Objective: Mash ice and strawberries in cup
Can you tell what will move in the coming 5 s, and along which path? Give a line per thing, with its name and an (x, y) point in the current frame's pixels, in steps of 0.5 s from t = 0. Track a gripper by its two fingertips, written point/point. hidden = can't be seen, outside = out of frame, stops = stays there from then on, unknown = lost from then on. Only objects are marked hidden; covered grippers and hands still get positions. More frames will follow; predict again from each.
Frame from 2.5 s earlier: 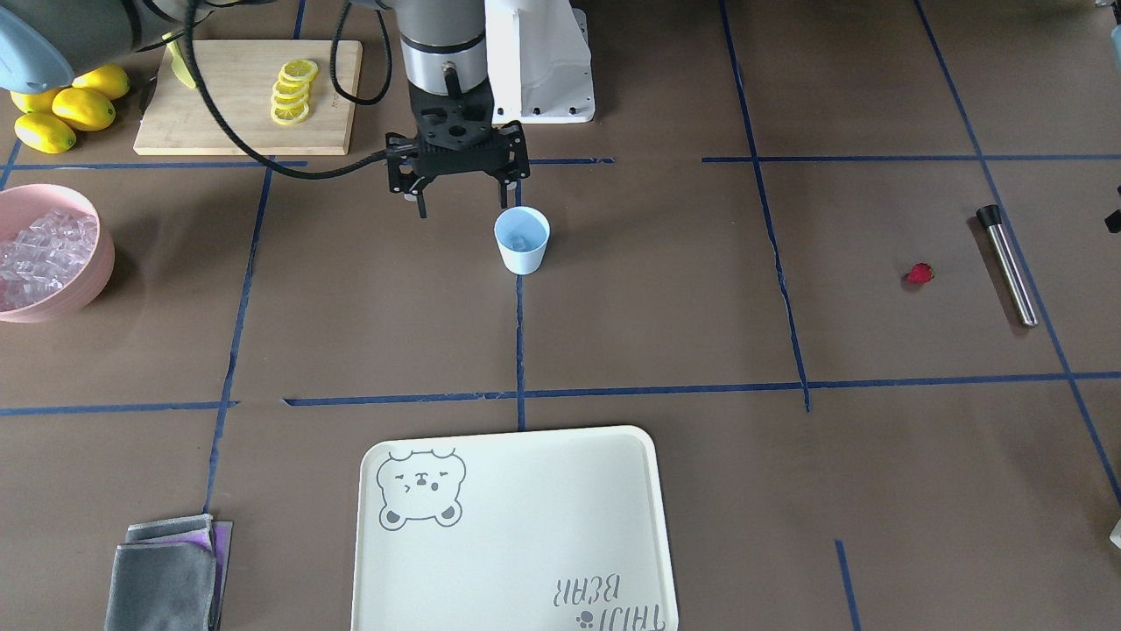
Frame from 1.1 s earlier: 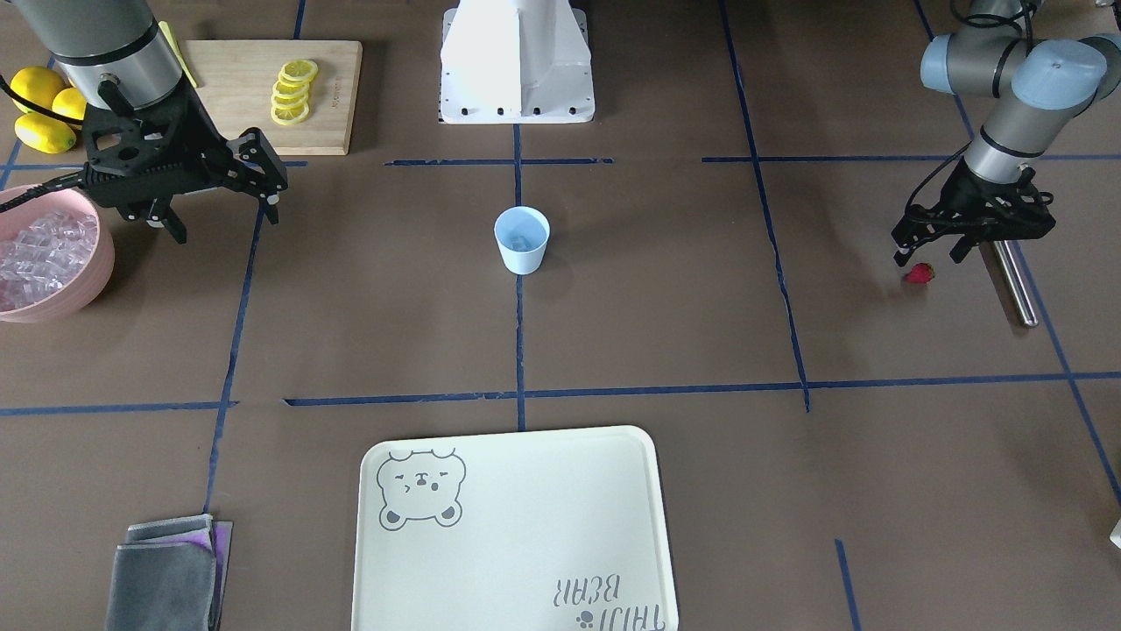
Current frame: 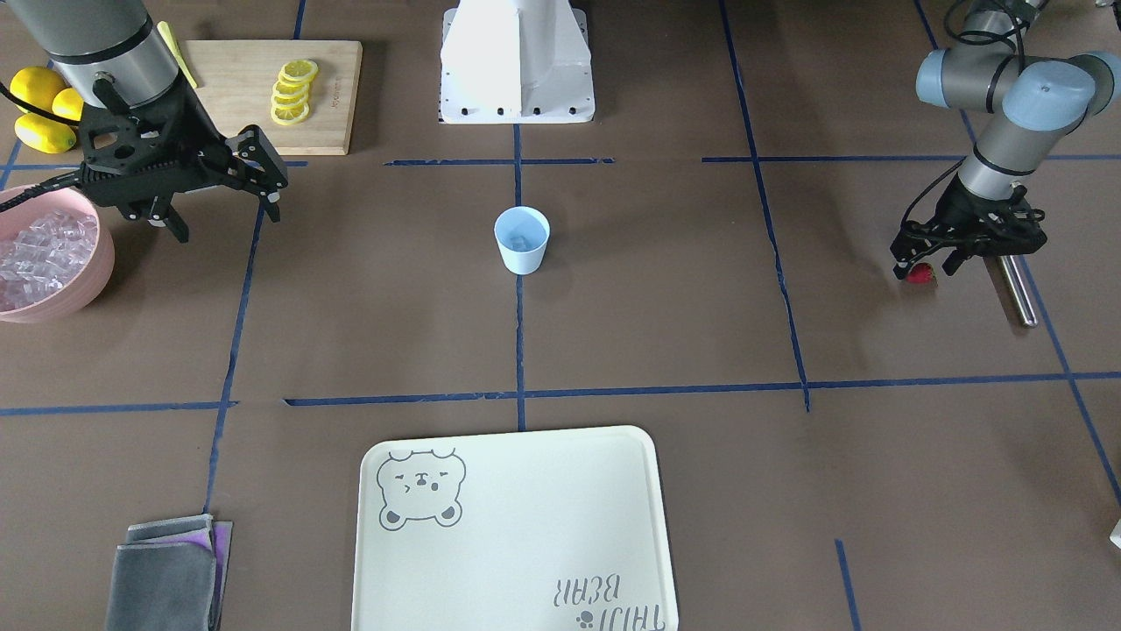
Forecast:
red strawberry: (920, 273) (923, 272) (918, 270) (894, 264) (832, 254) (689, 237) (583, 226) (549, 226) (526, 229) (524, 238) (528, 238)
robot's left gripper: (946, 272)/(898, 275) (940, 274)/(904, 276) (933, 269)/(914, 271) (927, 259)/(909, 259) (837, 259)/(816, 262) (671, 230)/(648, 234) (582, 222)/(560, 226) (544, 220)/(522, 224) (536, 226)/(515, 229) (538, 222)/(506, 226) (561, 207)/(500, 212)
robot's right gripper: (275, 218)/(191, 237) (275, 217)/(192, 237) (276, 213)/(192, 232) (265, 207)/(180, 227) (247, 213)/(161, 229) (242, 216)/(156, 230) (231, 219)/(144, 232) (130, 230)/(38, 247) outside outside outside

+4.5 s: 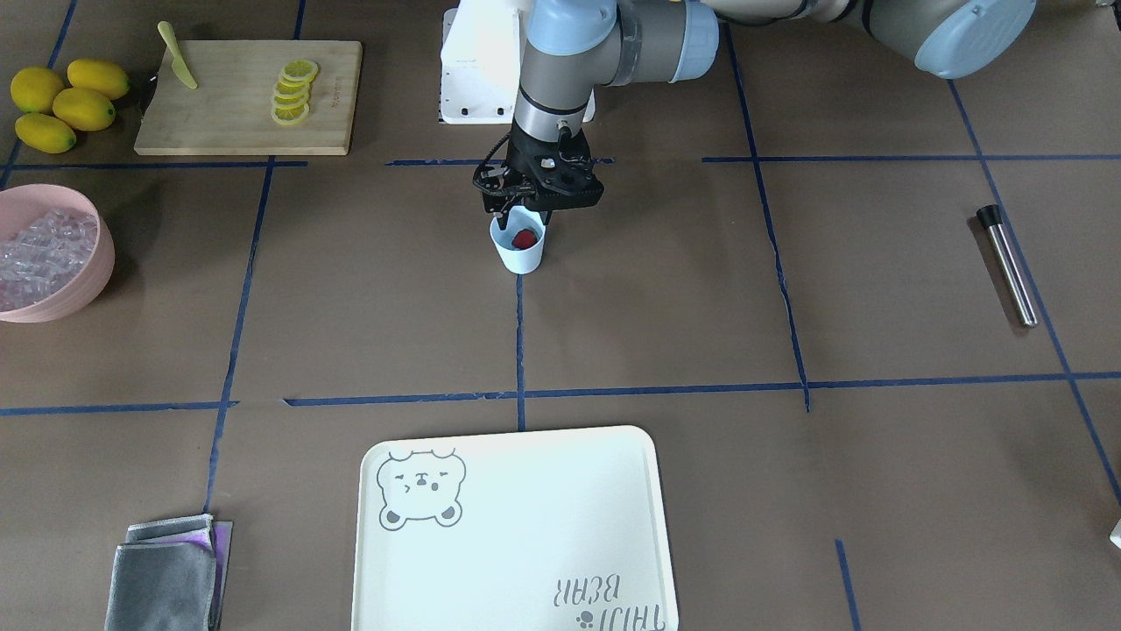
robot's left gripper: (538, 222)/(505, 225) (565, 207)/(503, 211) (683, 209)/(617, 214) (865, 236)/(794, 236) (1026, 229)/(953, 228) (1056, 269)/(992, 266) (1062, 288)/(1006, 290) (1064, 291)/(1010, 296) (1057, 290)/(1003, 296) (1048, 288)/(994, 293) (1042, 287)/(997, 291)

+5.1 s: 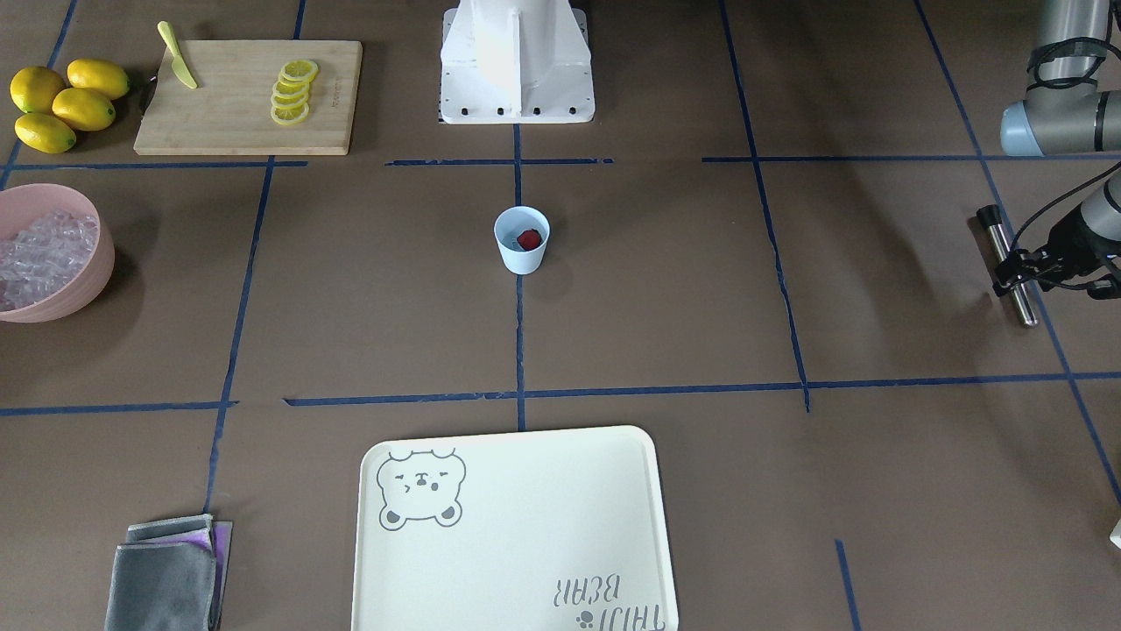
steel muddler with black tip: (1007, 265) (1007, 265) (999, 262) (991, 260) (984, 262) (967, 260) (901, 233) (835, 205) (727, 159) (615, 111) (564, 97)
robot's left gripper: (1041, 287)/(997, 291) (1037, 288)/(999, 291) (1024, 291)/(1007, 292) (1004, 289)/(988, 288) (1012, 293)/(992, 289) (986, 285)/(963, 276) (967, 244)/(942, 229) (861, 220)/(837, 203) (679, 153)/(657, 139) (585, 90)/(564, 79) (571, 93)/(551, 81)

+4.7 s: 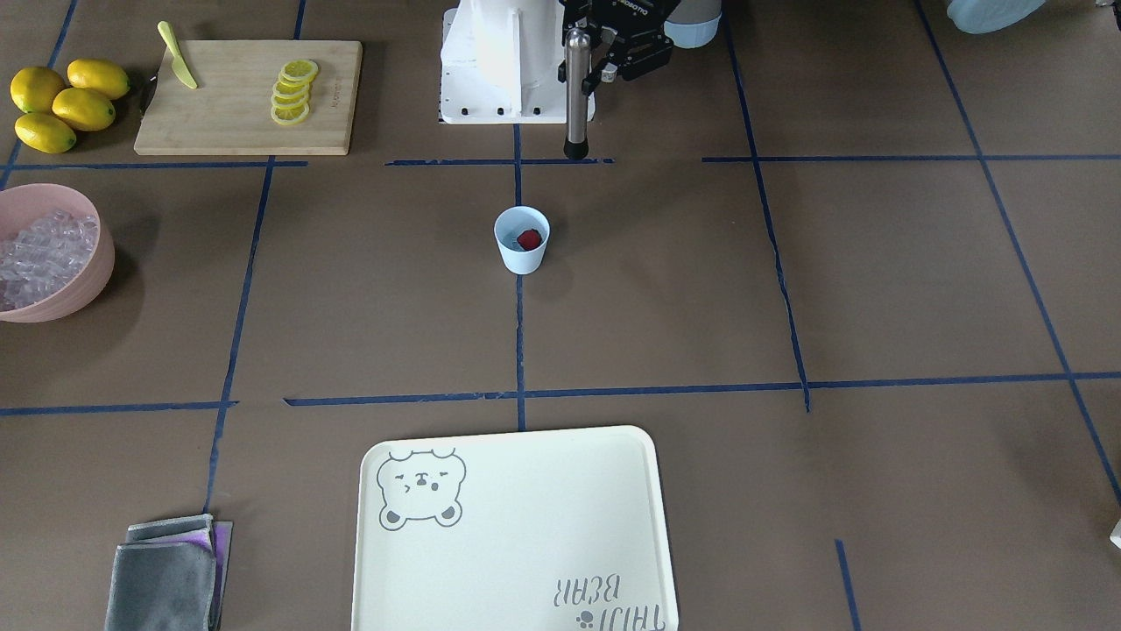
steel muddler with black tip: (576, 95) (558, 98) (546, 129) (535, 164) (529, 180) (526, 189) (526, 192) (527, 195) (526, 204) (525, 215) (531, 222)
robot's left gripper: (581, 90)/(560, 78) (564, 93)/(543, 81) (537, 108)/(516, 95) (535, 156)/(516, 143) (530, 212)/(512, 198) (529, 176)/(510, 160) (526, 184)/(509, 169) (529, 191)/(511, 177) (531, 205)/(514, 192) (530, 218)/(513, 205) (528, 219)/(511, 205)

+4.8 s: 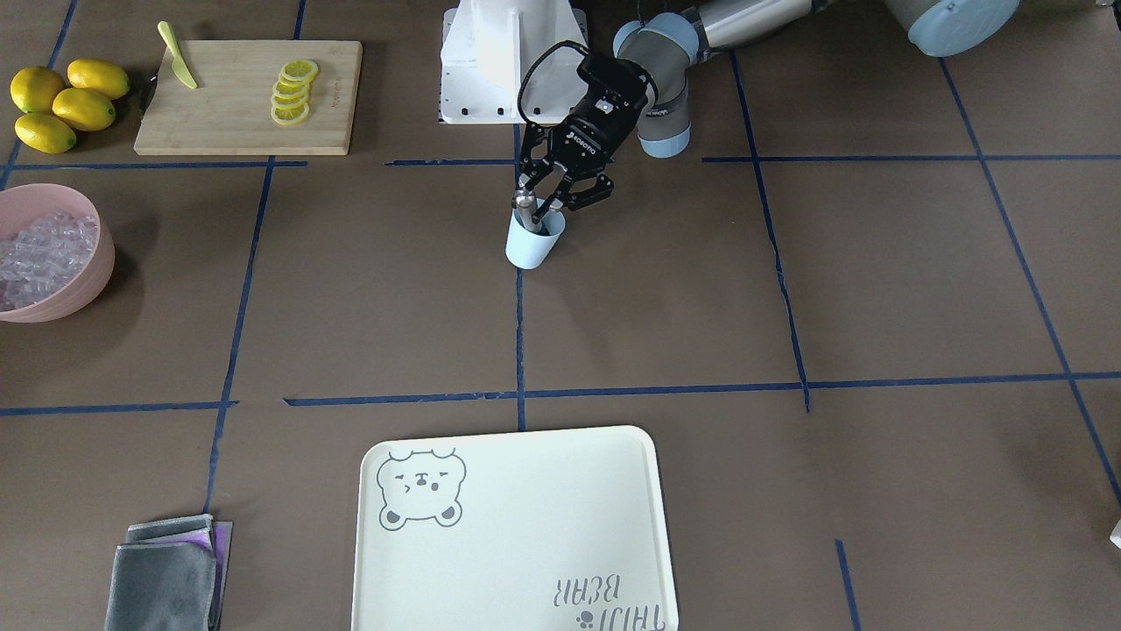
steel muddler with black tip: (524, 223) (544, 220) (563, 218) (600, 219) (722, 239) (844, 260) (934, 272) (963, 268) (981, 267) (999, 267) (1005, 269)
robot's left gripper: (529, 220)/(512, 207) (526, 213)/(508, 200) (527, 178)/(506, 162) (606, 247)/(585, 231) (748, 323)/(729, 311) (883, 337)/(867, 330) (949, 305)/(936, 303) (976, 300)/(962, 300) (998, 293)/(983, 292) (1014, 294)/(999, 293) (1024, 295)/(1007, 294)

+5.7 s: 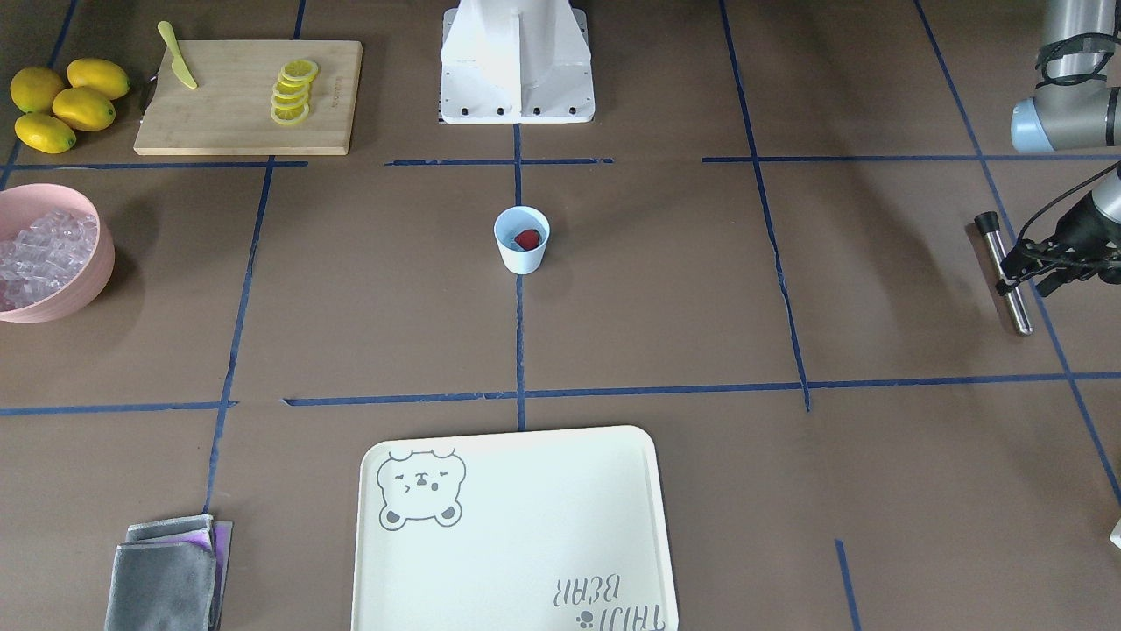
robot's left gripper: (1034, 294)/(1002, 293) (1048, 293)/(995, 288) (1074, 282)/(1020, 272) (1114, 273)/(1058, 260) outside/(1119, 235) outside outside stops

